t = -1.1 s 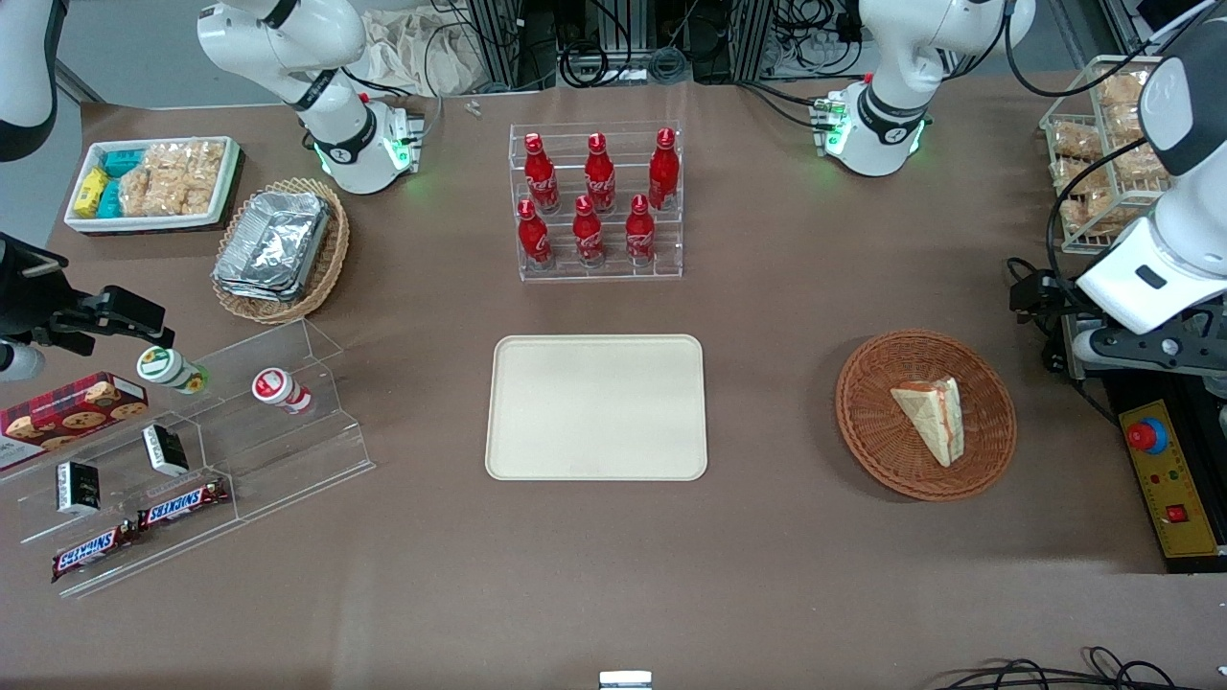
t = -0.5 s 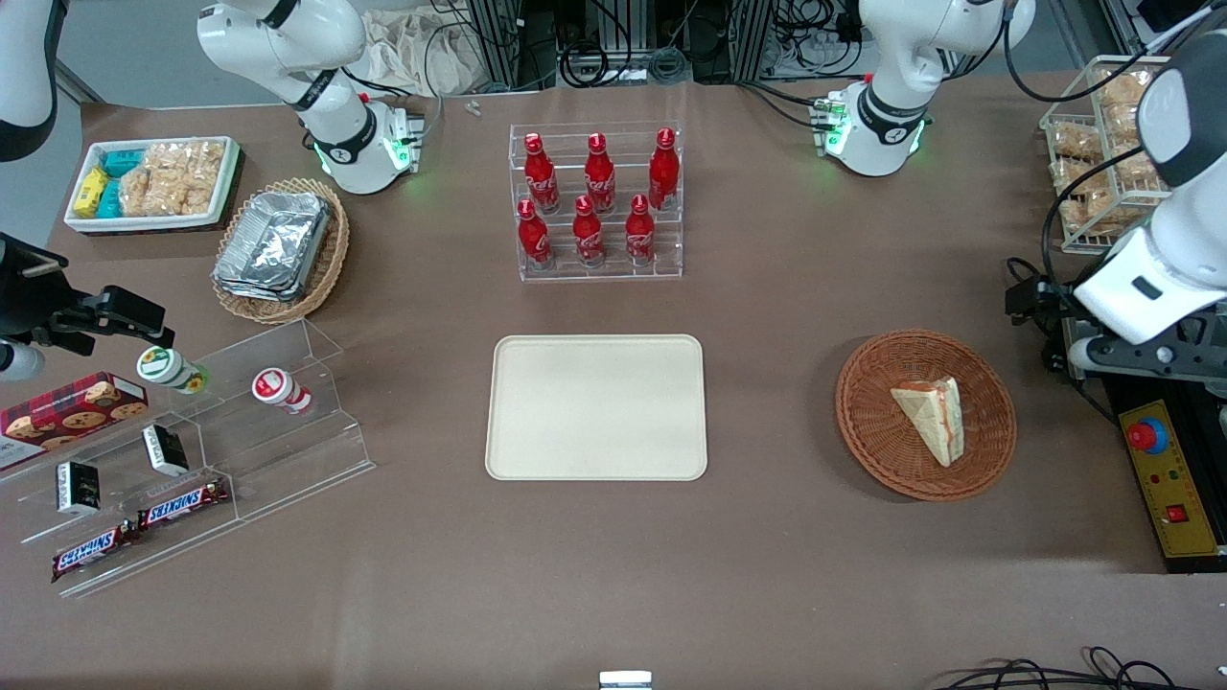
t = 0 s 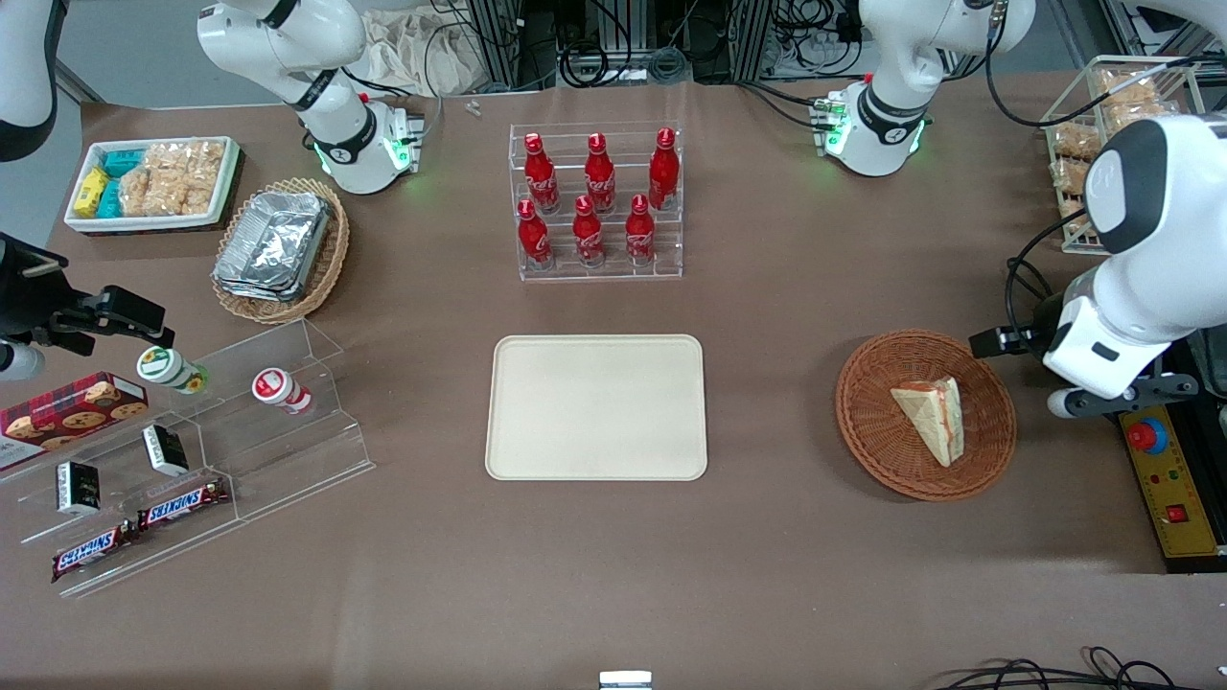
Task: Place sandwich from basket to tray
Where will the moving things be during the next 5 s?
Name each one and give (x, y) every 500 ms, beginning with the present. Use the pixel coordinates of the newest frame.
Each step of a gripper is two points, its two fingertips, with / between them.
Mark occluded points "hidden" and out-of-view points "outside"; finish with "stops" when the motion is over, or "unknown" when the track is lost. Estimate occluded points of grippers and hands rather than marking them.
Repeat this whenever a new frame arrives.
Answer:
triangular sandwich: (932, 416) (932, 416) (932, 416) (932, 416) (932, 417) (933, 422) (938, 418) (941, 382) (803, 372) (709, 381) hidden
right gripper: (1041, 374)/(1099, 362) (995, 407)/(1040, 387) (954, 423)/(992, 402) (935, 427)/(967, 406) (928, 425)/(956, 405) (931, 424)/(953, 411) (939, 422)/(963, 406) (948, 391)/(978, 374) (798, 377)/(829, 367) (692, 389)/(718, 385) (661, 407)/(684, 406)

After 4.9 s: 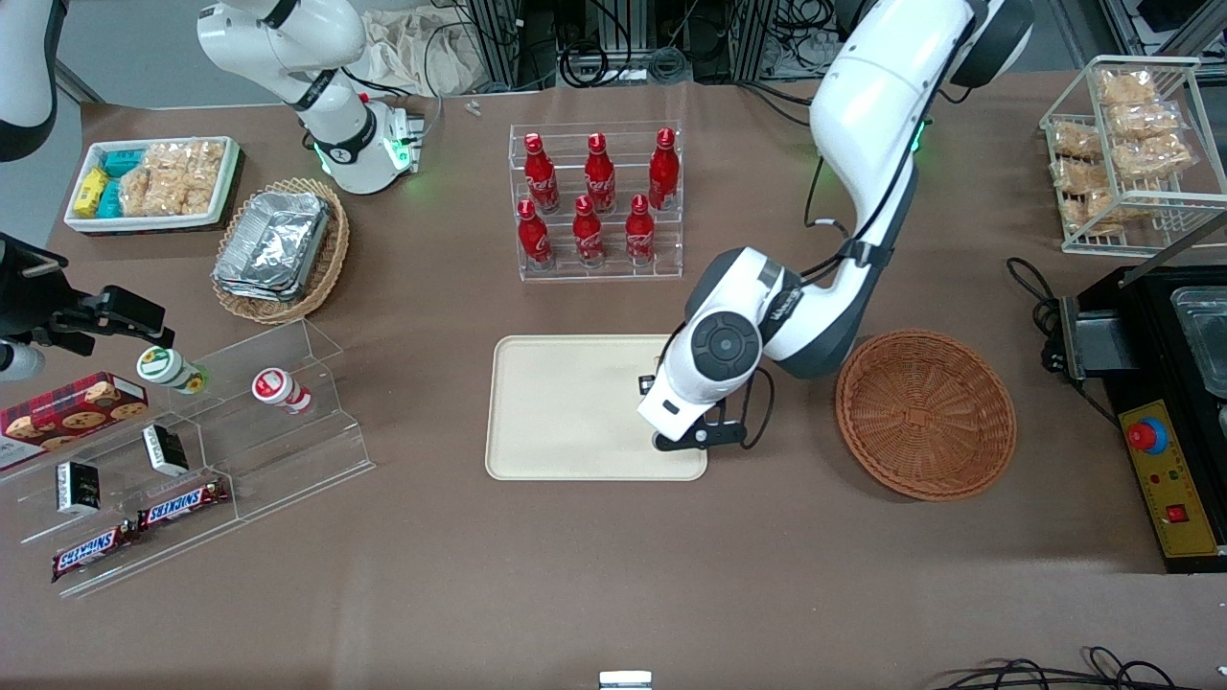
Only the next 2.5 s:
right gripper: (663, 406)/(686, 404) (654, 410)/(677, 410) (652, 408)/(687, 407) (704, 390)/(749, 385) (841, 368)/(898, 362) (1008, 360)/(1070, 353)

